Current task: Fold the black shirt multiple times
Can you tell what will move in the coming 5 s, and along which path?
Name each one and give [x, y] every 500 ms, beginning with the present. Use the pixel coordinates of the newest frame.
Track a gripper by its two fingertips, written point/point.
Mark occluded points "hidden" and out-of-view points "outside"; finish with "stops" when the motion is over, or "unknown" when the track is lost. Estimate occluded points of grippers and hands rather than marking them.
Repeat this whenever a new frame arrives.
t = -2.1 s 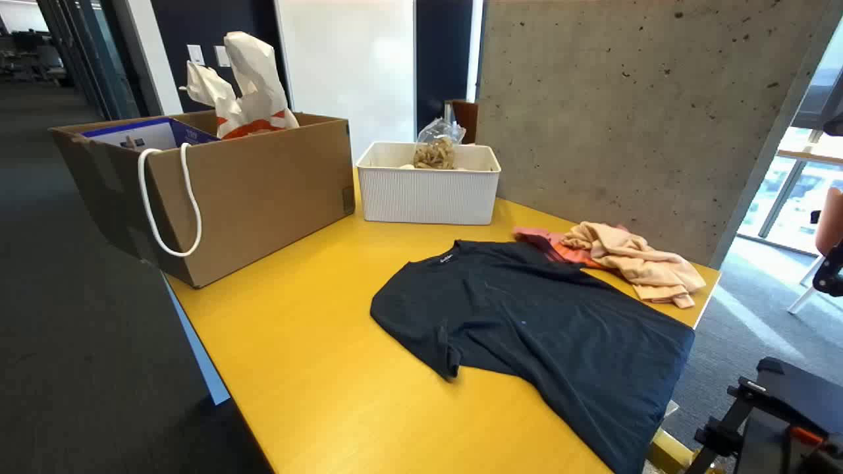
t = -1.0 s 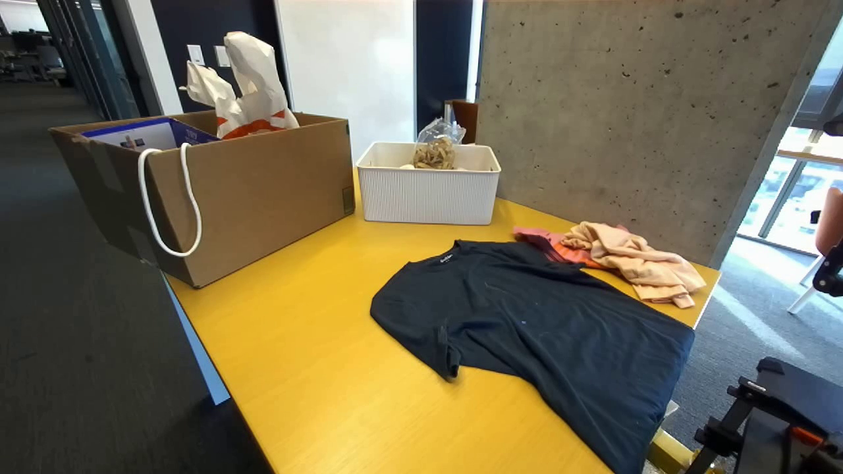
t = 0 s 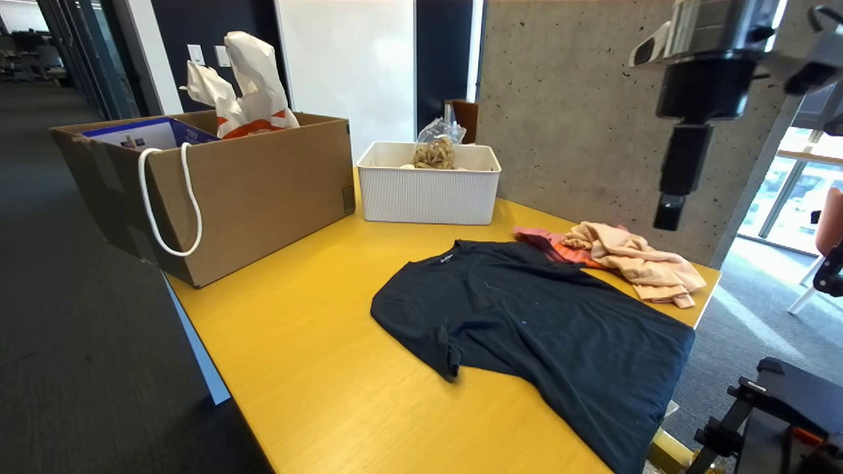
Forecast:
black shirt: [551, 332] [551, 332] [551, 332] [551, 332] [551, 332] [550, 332] [548, 333] [546, 334] [535, 339] [522, 344] [509, 350]
gripper: [672, 216]/[669, 228] [566, 229]/[550, 244] [544, 228]/[527, 242] [496, 252]/[476, 267] [473, 309]/[458, 334] [435, 296]/[422, 329] [439, 303]/[427, 334] [425, 311]/[418, 333] [378, 333]/[377, 337] [327, 303]/[325, 306] [383, 237]/[381, 239]

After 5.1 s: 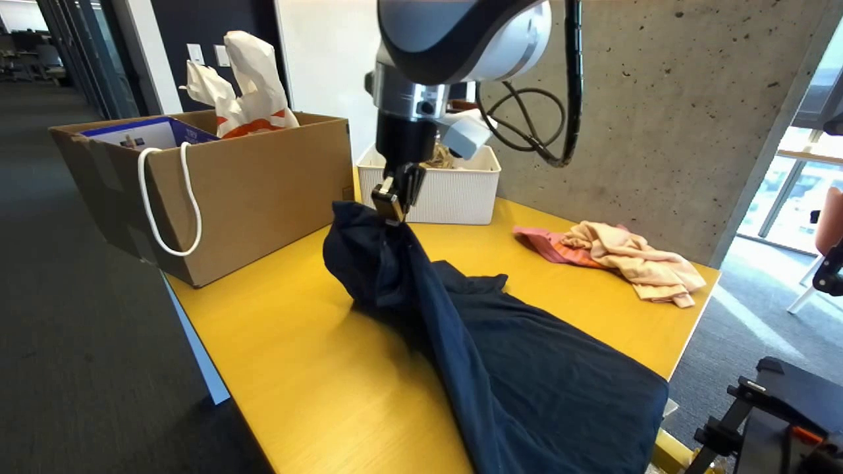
black shirt: [507, 350] [526, 357] [543, 362] [543, 363] [543, 363] [543, 363] [542, 364] [541, 363] [534, 353] [522, 337] [474, 309]
gripper: [396, 235]/[395, 236] [476, 239]/[475, 240] [472, 258]/[467, 262] [462, 214]/[445, 222] [471, 231]/[449, 242] [470, 265]/[448, 276] [461, 283]/[444, 292] [456, 283]/[451, 286] [441, 256]/[439, 257] [412, 189]/[410, 190] [398, 144]/[396, 145]

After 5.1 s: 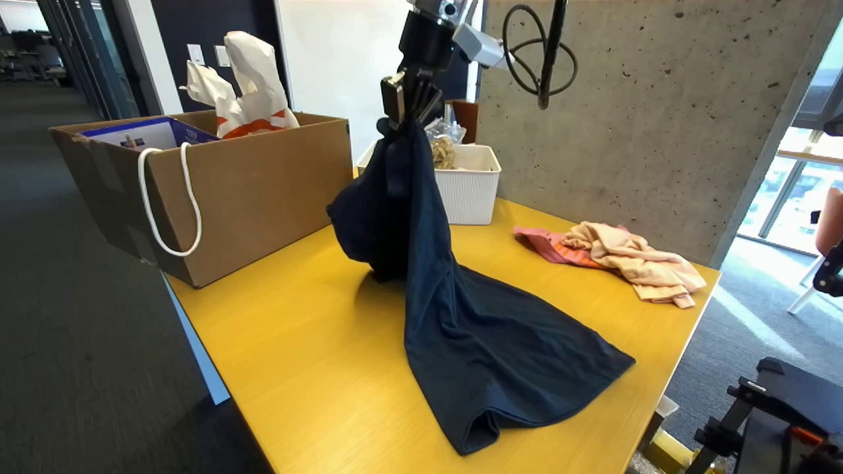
black shirt: [468, 305] [474, 320] [480, 333] [484, 342] [503, 354] [534, 376] [549, 389] stops
gripper: [398, 144]/[395, 144] [406, 184]/[403, 184] [406, 219]/[404, 220] [421, 246]/[419, 247] [465, 271]/[463, 273] [551, 333]/[549, 336] [674, 387]/[667, 404] [741, 320]/[738, 349] [649, 218]/[639, 231] [573, 267]/[561, 282] [539, 302]/[527, 322]

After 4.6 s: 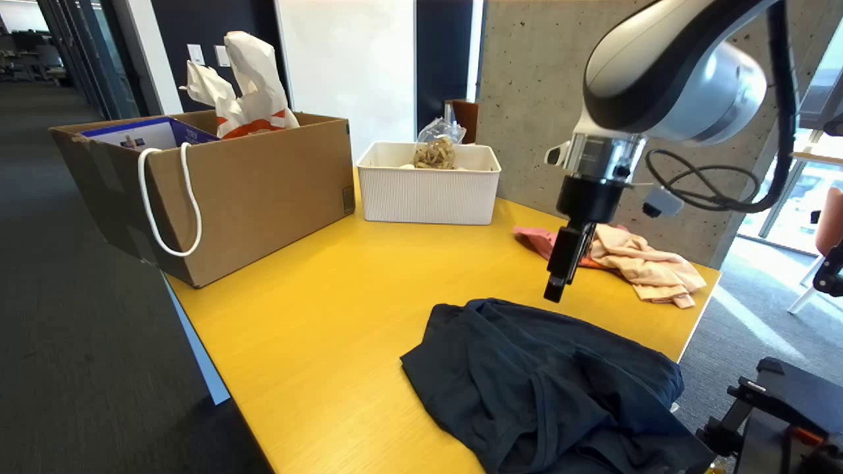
black shirt: [551, 391] [551, 391] [551, 391] [553, 382] [547, 359] [539, 350] [531, 347] [522, 344] [532, 347] [540, 349] [539, 349]
gripper: [565, 282]/[553, 299] [533, 300]/[520, 321] [504, 298]/[491, 320] [491, 297]/[483, 310] [495, 284]/[494, 285] [509, 241]/[508, 242] [475, 242]/[474, 243] [487, 296]/[486, 297] [522, 322]/[520, 323] [524, 317]/[514, 327] [528, 306]/[510, 328]

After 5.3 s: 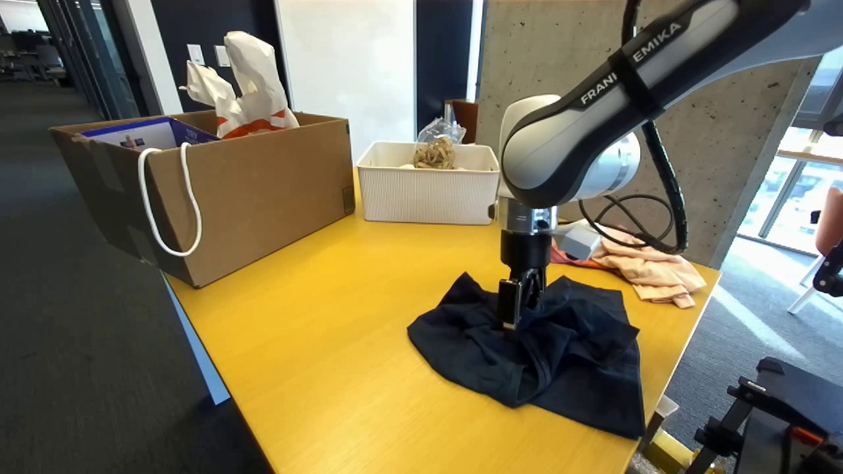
black shirt: [539, 349] [531, 332] [512, 311] [495, 305] stops
gripper: [530, 319]/[513, 342] [523, 310]/[508, 337] [505, 286]/[488, 312] [470, 278]/[451, 304] [463, 252]/[442, 278] [508, 257]/[488, 287] [558, 260]/[543, 296] [570, 275]/[558, 313] [599, 296]/[592, 335] [558, 330]/[556, 372] [535, 338]/[537, 377]

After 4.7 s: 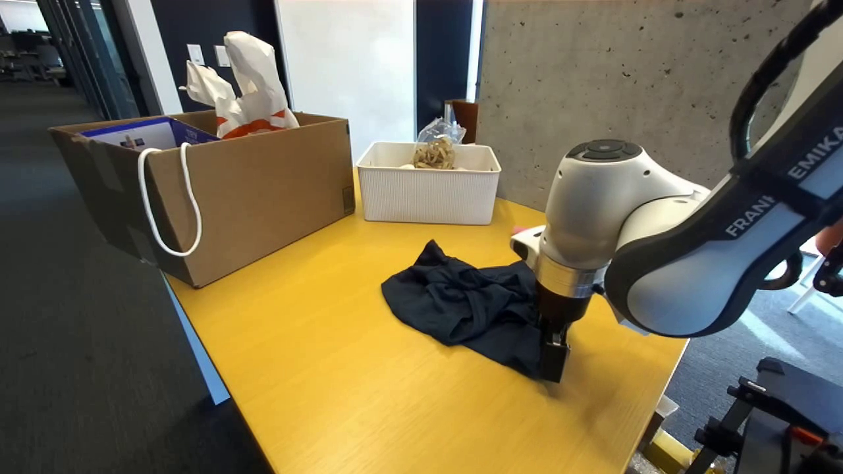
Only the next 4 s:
black shirt: [490, 305] [488, 305] [491, 308] [499, 307] [513, 280] [506, 267] [502, 270] [500, 277] [498, 280]
gripper: [543, 332]/[543, 376] [530, 343]/[532, 371] [526, 352]/[526, 358] [539, 307]/[539, 313] [557, 230]/[556, 235] [544, 215]/[542, 219] [529, 255]/[528, 258] [522, 268]/[518, 275] [545, 237]/[526, 253]

